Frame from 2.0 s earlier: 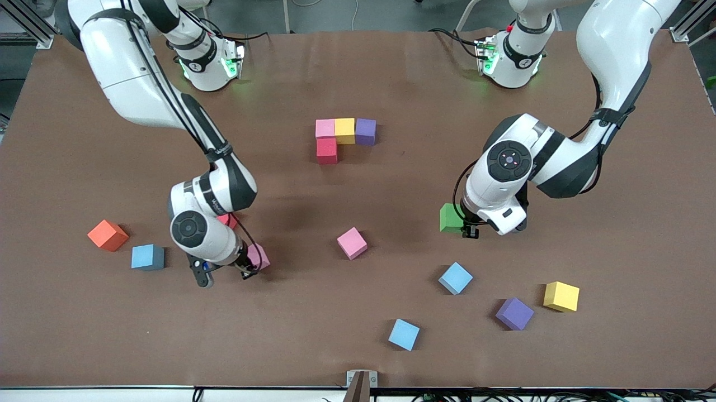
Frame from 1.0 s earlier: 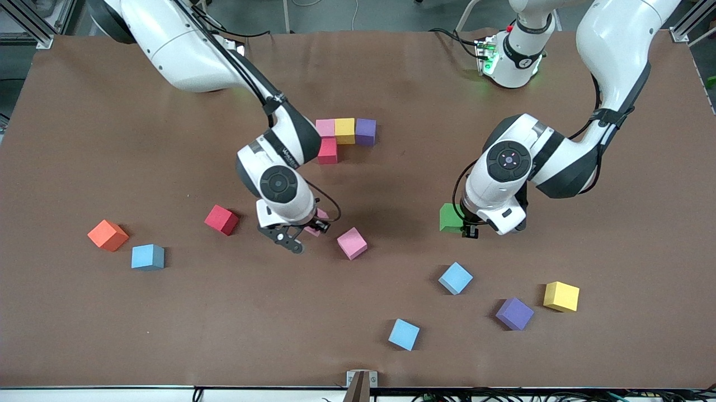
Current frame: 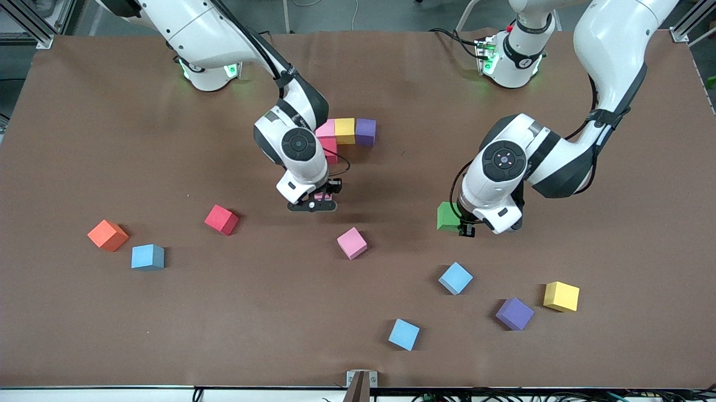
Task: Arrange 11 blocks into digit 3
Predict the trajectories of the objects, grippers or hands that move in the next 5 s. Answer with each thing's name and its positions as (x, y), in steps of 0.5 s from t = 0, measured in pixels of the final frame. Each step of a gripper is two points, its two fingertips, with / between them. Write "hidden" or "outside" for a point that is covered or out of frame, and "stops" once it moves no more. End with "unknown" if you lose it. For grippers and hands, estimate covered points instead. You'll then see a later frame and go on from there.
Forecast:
pink block: (323, 195) (327, 185) (328, 182) (329, 177) (329, 174) (330, 172) stops
green block: (450, 217) (449, 217) (441, 213) (420, 204) (402, 195) (385, 184) (376, 180) stops
robot's left gripper: (462, 223)/(462, 216) (461, 223)/(462, 216) (458, 221)/(458, 214) (430, 208)/(430, 201) (413, 198)/(412, 191) (393, 183)/(393, 177) (385, 183)/(385, 178) stops
robot's right gripper: (312, 194)/(329, 193) (320, 186)/(335, 184) (318, 185)/(334, 183) (319, 180)/(335, 178) (319, 178)/(335, 176) (320, 175)/(336, 173) stops

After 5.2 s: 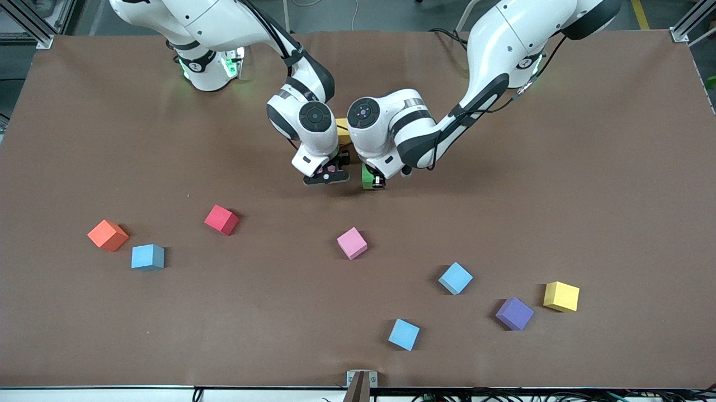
green block: (373, 176) (373, 176) (373, 176) (366, 173) (355, 168) (350, 166) stops
robot's left gripper: (382, 179)/(383, 174) (383, 179)/(383, 174) (383, 178)/(383, 173) (378, 176)/(379, 171) (362, 170)/(362, 165) (358, 168)/(359, 163) (359, 170)/(359, 166) (357, 171)/(358, 166) (356, 172)/(357, 167) (356, 173)/(356, 165) (354, 184)/(356, 158)
robot's right gripper: (317, 170)/(338, 167) (312, 173)/(340, 169) (280, 178)/(311, 179) (179, 227)/(210, 237) (171, 229)/(197, 244) (187, 220)/(211, 234) (197, 216)/(222, 231) (204, 214)/(229, 227) (205, 211)/(230, 224) (208, 211)/(232, 224) (214, 216)/(228, 224)

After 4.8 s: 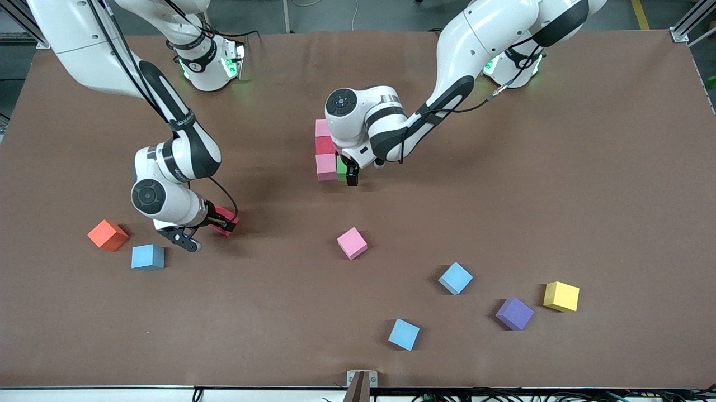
red block: (222, 220) (224, 231) (253, 237) (293, 224) (319, 207) (326, 201) (324, 199) (327, 195) (329, 193) stops
robot's left gripper: (354, 181)/(356, 157) (357, 187)/(360, 161) (392, 216)/(396, 187) (429, 254)/(444, 227) (458, 285)/(473, 259) (470, 310)/(484, 285) (454, 300)/(471, 276) (459, 293)/(476, 269) (458, 296)/(471, 269) (451, 294)/(465, 268) (453, 289)/(462, 273)
robot's right gripper: (210, 213)/(231, 225) (213, 222)/(227, 230) (245, 233)/(261, 238) (289, 218)/(307, 219) (309, 205)/(326, 204) (315, 198)/(332, 196) (314, 193)/(330, 192) (320, 187)/(336, 187) (319, 187)/(336, 186) (318, 186)/(335, 185) (312, 186)/(340, 185)

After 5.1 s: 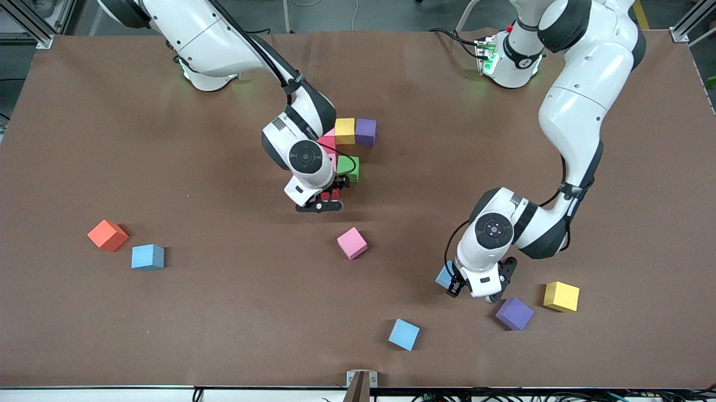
light blue block: (452, 276) (446, 276) (423, 246) (399, 207) (384, 180) (373, 171) (367, 167) stops
robot's left gripper: (454, 287)/(461, 275) (452, 284)/(455, 278) (435, 258)/(437, 251) (404, 210)/(404, 204) (388, 179)/(388, 174) (378, 173)/(377, 167) (373, 169)/(373, 164) (370, 165)/(370, 160) (371, 174)/(371, 149) (371, 169)/(376, 143) (386, 223)/(400, 198)
robot's right gripper: (311, 188)/(339, 187) (286, 205)/(316, 207) (188, 234)/(216, 249) (124, 244)/(154, 254) (116, 255)/(148, 251) (116, 254)/(147, 249) (121, 254)/(151, 248) (124, 255)/(153, 248) (126, 259)/(155, 251) (128, 262)/(157, 254) (136, 266)/(158, 259)

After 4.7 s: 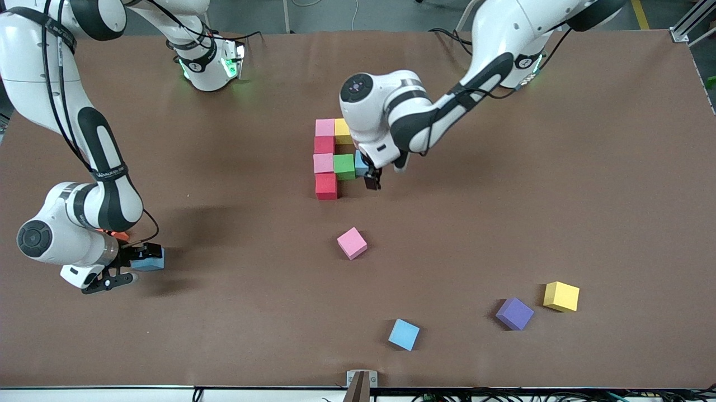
light blue block: (148, 258) (147, 259) (184, 257) (244, 245) (291, 232) (314, 224) (324, 218) (327, 214) stops
purple block: (515, 314) (515, 314) (515, 314) (515, 314) (515, 314) (515, 314) (515, 314) (515, 314) (514, 313) (499, 291) (455, 263)
robot's left gripper: (377, 186)/(384, 160) (401, 244)/(414, 219) (478, 290)/(490, 262) (511, 305)/(526, 280) (522, 321)/(539, 297) (519, 330)/(533, 306) (515, 332)/(530, 308) (513, 332)/(525, 313) (522, 327)/(526, 319) (509, 305)/(511, 295) (451, 268)/(452, 258)
robot's right gripper: (130, 263)/(159, 255) (138, 267)/(157, 261) (159, 266)/(177, 263) (237, 251)/(256, 249) (284, 241)/(301, 238) (305, 229)/(322, 226) (318, 219)/(335, 217) stops

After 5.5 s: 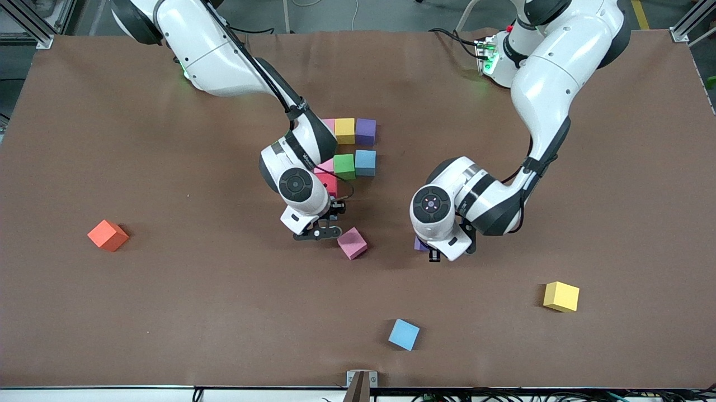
purple block: (426, 238) (425, 234) (424, 233) (424, 233) (424, 233) (423, 233) (414, 229) (391, 215) (370, 208) (360, 210) (355, 210)
robot's left gripper: (435, 246)/(435, 237) (435, 244)/(435, 234) (433, 243)/(433, 233) (433, 242)/(433, 233) (433, 242)/(433, 232) (433, 242)/(433, 232) (428, 239)/(427, 230) (394, 217)/(393, 208) (381, 215)/(380, 206) (364, 215)/(364, 207) (359, 215)/(358, 207)
robot's right gripper: (318, 214)/(335, 213) (318, 214)/(335, 212) (318, 214)/(334, 212) (318, 213)/(334, 211) (313, 212)/(336, 209) (310, 213)/(339, 210) (283, 219)/(315, 218) (188, 236)/(221, 246) (106, 226)/(139, 242) (74, 221)/(107, 238) (58, 219)/(92, 233)

